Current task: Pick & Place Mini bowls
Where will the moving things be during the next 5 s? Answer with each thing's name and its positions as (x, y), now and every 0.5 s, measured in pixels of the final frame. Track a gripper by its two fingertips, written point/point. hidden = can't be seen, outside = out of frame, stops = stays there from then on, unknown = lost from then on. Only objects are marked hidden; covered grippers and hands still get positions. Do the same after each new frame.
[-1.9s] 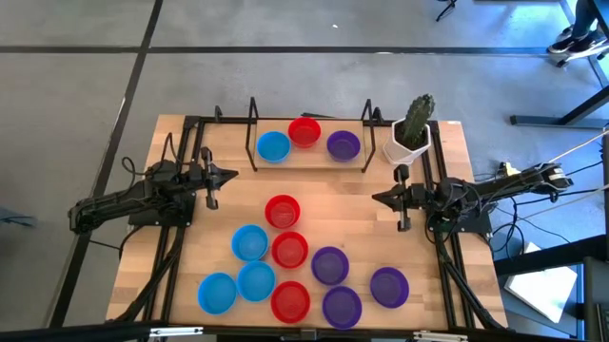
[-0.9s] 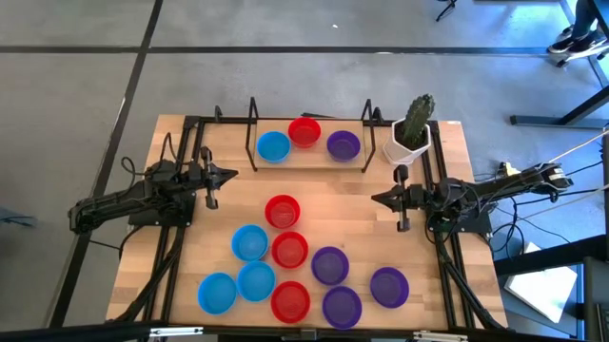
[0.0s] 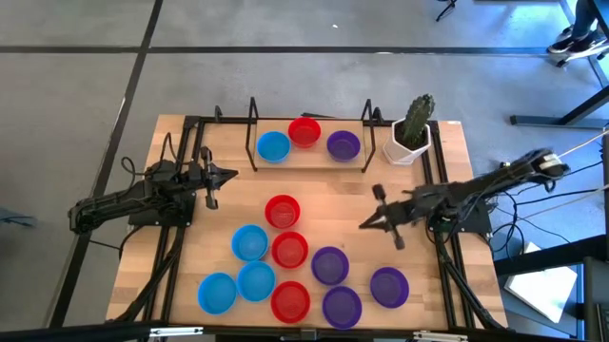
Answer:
purple mini bowl: (389, 287) (389, 287) (389, 287) hidden hidden hidden (383, 269) (379, 253) (375, 234) (372, 231) (373, 228)
robot's right gripper: (360, 229)/(360, 229) (366, 259)/(366, 258) (381, 283)/(380, 272) (384, 285)/(382, 268) (385, 283)/(382, 270) (386, 274)/(386, 273) (374, 257)/(374, 257) (375, 224)/(375, 224) (378, 221)/(378, 221) (374, 213)/(374, 213) (375, 214)/(375, 214)

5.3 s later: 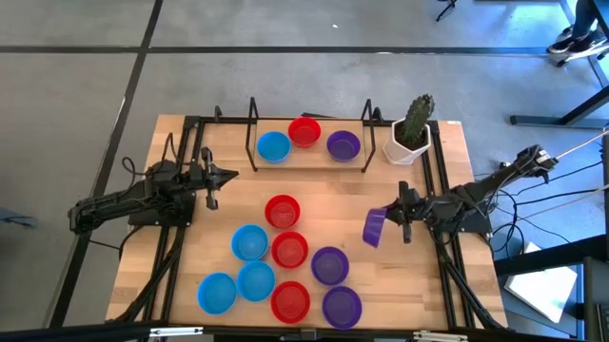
purple mini bowl: (374, 227) (356, 185) (338, 143) (340, 136) (342, 141) stops
robot's right gripper: (374, 213)/(374, 213) (366, 165)/(366, 165) (344, 117)/(344, 117) (348, 122)/(348, 121) (352, 127)/(352, 127) (349, 132)/(351, 129) (345, 123)/(349, 117) (300, 122)/(300, 119) (363, 177)/(363, 177) (376, 201)/(376, 200) (375, 198)/(375, 198)

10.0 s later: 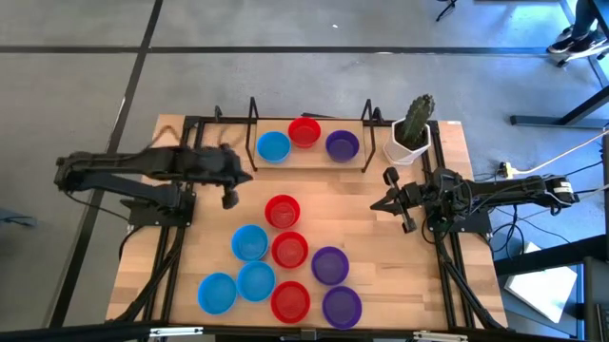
blue mini bowl: (249, 243) (249, 243) (249, 243) (249, 243) (242, 238) (249, 222) (246, 212) (243, 203) (249, 187) (264, 160) (276, 139)
robot's left gripper: (252, 178)/(252, 178) (244, 206)/(245, 215) (247, 218)/(247, 233) (248, 221)/(246, 234) (246, 226)/(246, 227) (256, 204)/(256, 204) (246, 196)/(246, 196) (246, 182)/(246, 182) (242, 174)/(242, 174) (265, 134)/(265, 134) (272, 128)/(272, 128)

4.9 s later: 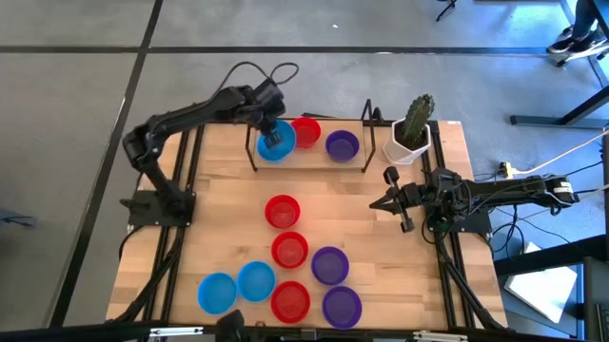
blue mini bowl: (277, 138) (275, 141) (274, 143) (275, 148) stops
robot's left gripper: (273, 126)/(273, 126) (270, 130)/(270, 130) (268, 133)/(268, 133) (269, 134)/(270, 136) (260, 129)/(262, 134) (246, 157)/(246, 157) (237, 180)/(237, 180) (234, 191)/(234, 191) stops

